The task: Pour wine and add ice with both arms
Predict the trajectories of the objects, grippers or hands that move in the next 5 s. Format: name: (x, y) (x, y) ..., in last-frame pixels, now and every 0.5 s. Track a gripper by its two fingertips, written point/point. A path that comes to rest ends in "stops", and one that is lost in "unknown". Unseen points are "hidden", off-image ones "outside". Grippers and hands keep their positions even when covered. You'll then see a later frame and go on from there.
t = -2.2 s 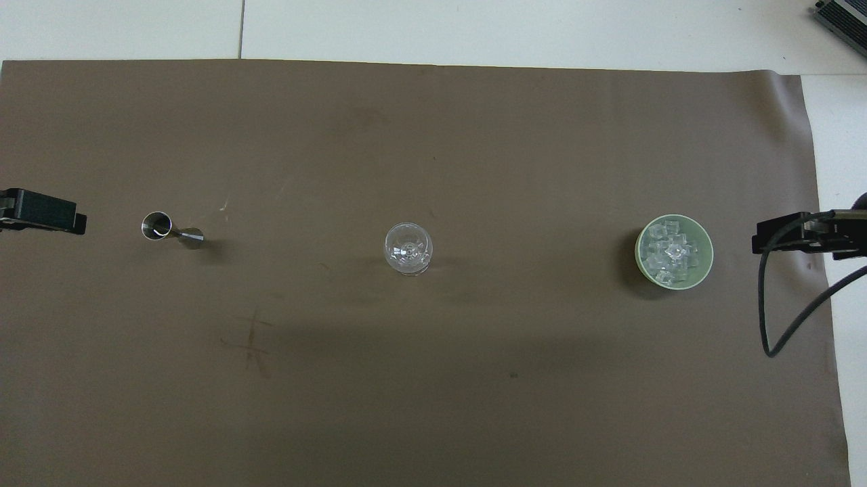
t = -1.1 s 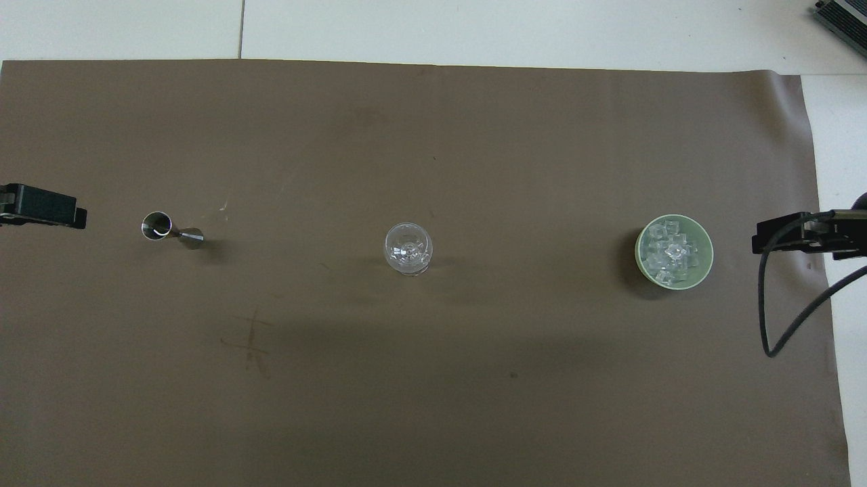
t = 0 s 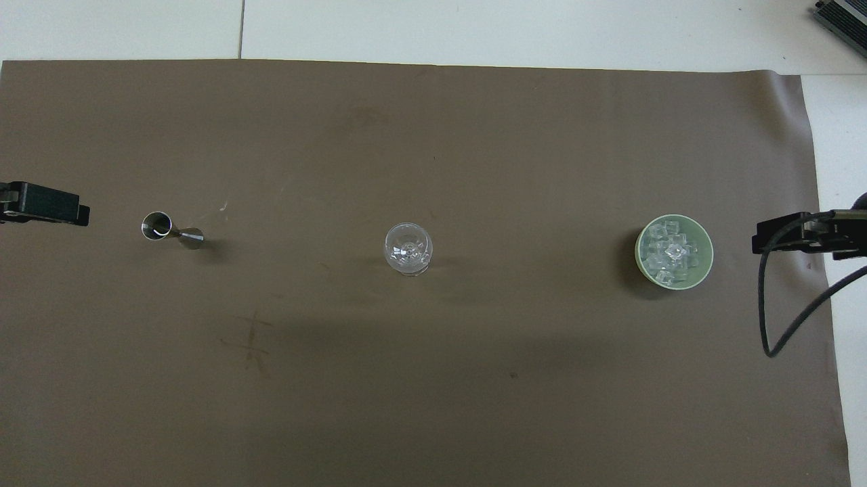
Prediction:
robot's left gripper: (81, 215)/(3, 214) (84, 216)/(7, 214) (84, 214)/(8, 212) (84, 211)/(7, 209) (83, 209)/(6, 207) (81, 205)/(3, 203) (95, 183)/(20, 182) (110, 169)/(45, 179) (129, 169)/(71, 193) (140, 172)/(90, 208) (128, 164)/(92, 212)

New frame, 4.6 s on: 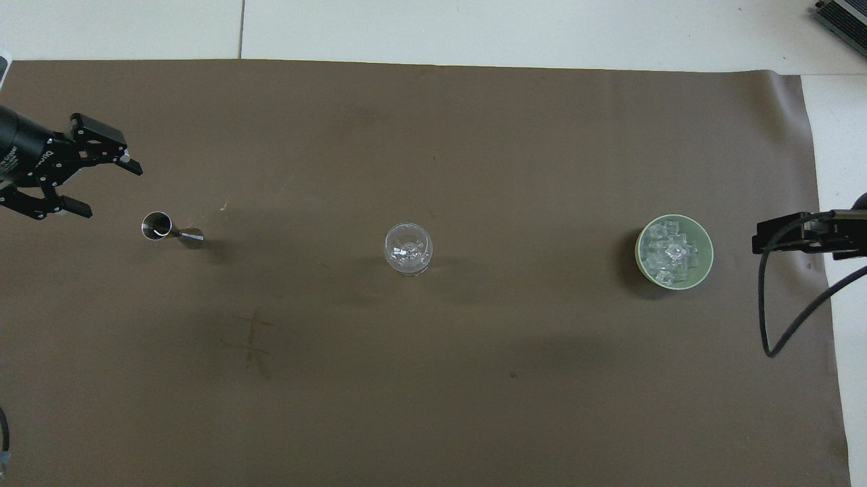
robot's left gripper: (138, 170)/(91, 209) (126, 163)/(93, 212) (112, 158)/(90, 211) (111, 152)/(100, 207) (124, 167)/(115, 220) (141, 184)/(134, 234) (149, 196)/(147, 246) (147, 211)/(151, 259) (157, 209)/(166, 257) (163, 210)/(176, 256) (170, 215)/(184, 259)

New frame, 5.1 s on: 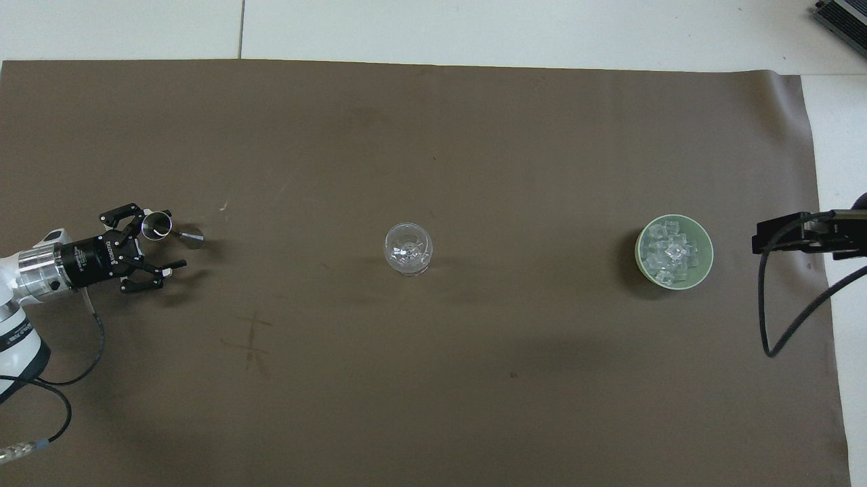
steel jigger: (171, 231) (171, 231) (171, 231) (171, 231) (171, 231) (171, 231) (171, 231) (171, 232) (167, 231) (151, 216) (140, 201)
robot's left gripper: (170, 215)/(185, 259) (168, 212)/(183, 257) (163, 214)/(179, 259) (165, 213)/(181, 257) (167, 214)/(183, 258) (171, 214)/(187, 258) (180, 220)/(190, 248) (185, 229)/(189, 238) (182, 226)/(186, 235) (168, 211)/(172, 221) (155, 197)/(158, 208)

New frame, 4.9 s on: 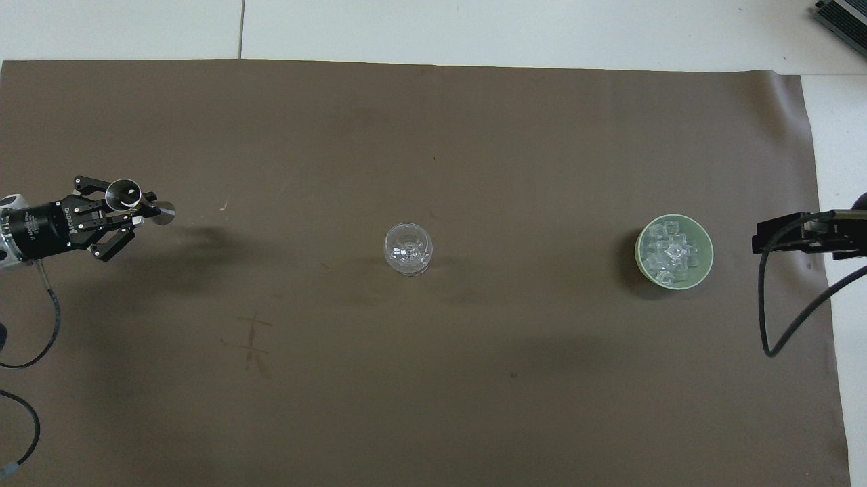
steel jigger: (138, 202) (147, 197) (182, 191) (240, 183) (283, 184) (333, 192) (364, 207) (382, 222) (387, 232) (382, 238) (381, 239)
robot's left gripper: (158, 199)/(161, 210) (165, 192)/(167, 204) (208, 188)/(209, 201) (265, 178)/(266, 192) (317, 183)/(318, 196) (346, 192)/(347, 206) (363, 205)/(363, 218) (375, 211)/(374, 224) (378, 220)/(377, 233) (371, 225)/(368, 237) (367, 225)/(364, 237)

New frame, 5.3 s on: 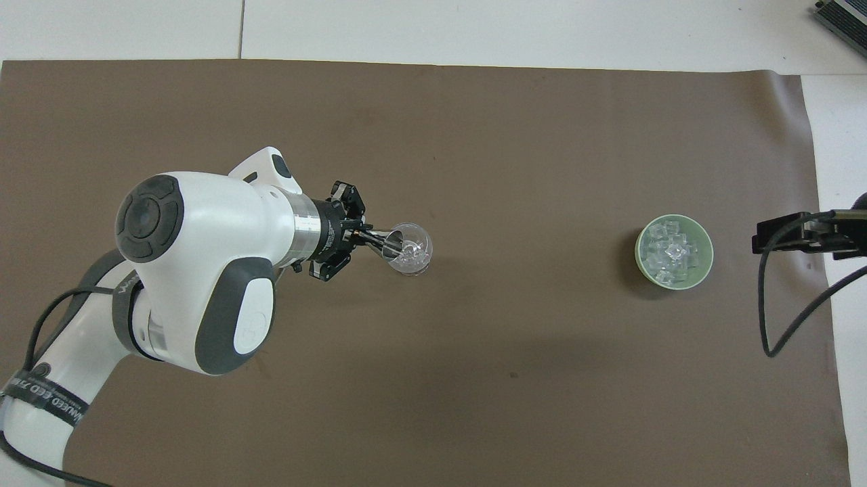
steel jigger: (379, 239) (377, 237) (382, 230) (384, 226) (387, 221) (389, 221) (393, 222) (390, 219) (386, 213) (382, 212) (365, 212)
robot's left gripper: (368, 225)/(365, 237) (364, 218)/(360, 230) (364, 211)/(359, 222) (368, 203)/(362, 214) (369, 196)/(362, 206) (374, 197)/(366, 206) (378, 196)/(369, 205) (376, 194)/(367, 203) (369, 188)/(362, 199) (366, 189)/(361, 200) (355, 190)/(350, 201)

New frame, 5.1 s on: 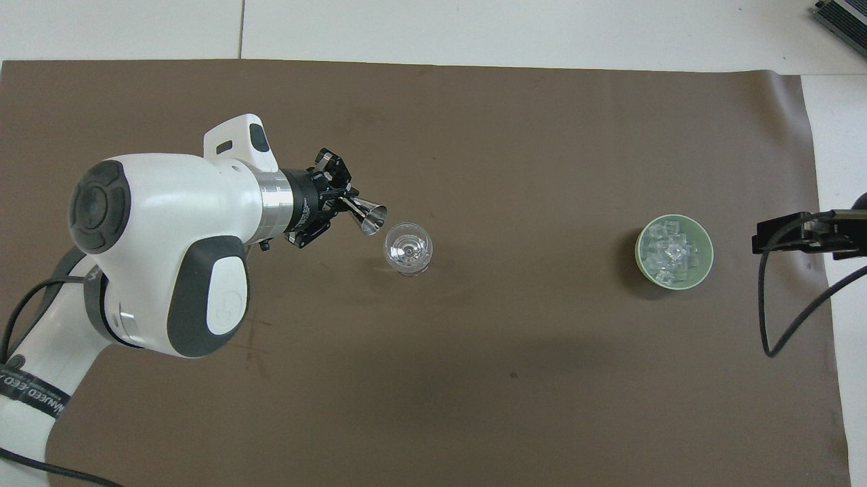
steel jigger: (363, 212) (323, 203) (265, 187) (232, 187) (202, 189) (176, 183) (155, 187) (153, 202) (158, 207) (170, 211) (184, 216)
robot's left gripper: (352, 190)/(347, 201) (315, 184)/(311, 196) (270, 175)/(268, 188) (237, 175)/(237, 189) (205, 183)/(205, 196) (190, 180)/(192, 193) (169, 175)/(174, 186) (166, 195)/(172, 205) (170, 200)/(176, 209) (178, 201)/(185, 211) (196, 211)/(202, 219)
robot's right gripper: (835, 250)/(759, 245) (829, 249)/(754, 248) (783, 241)/(718, 250) (752, 242)/(696, 259) (722, 233)/(673, 255) (698, 226)/(653, 247) (698, 236)/(663, 254) (688, 244)/(663, 257) (683, 247)/(666, 256) (681, 247)/(672, 252) (685, 231)/(674, 235)

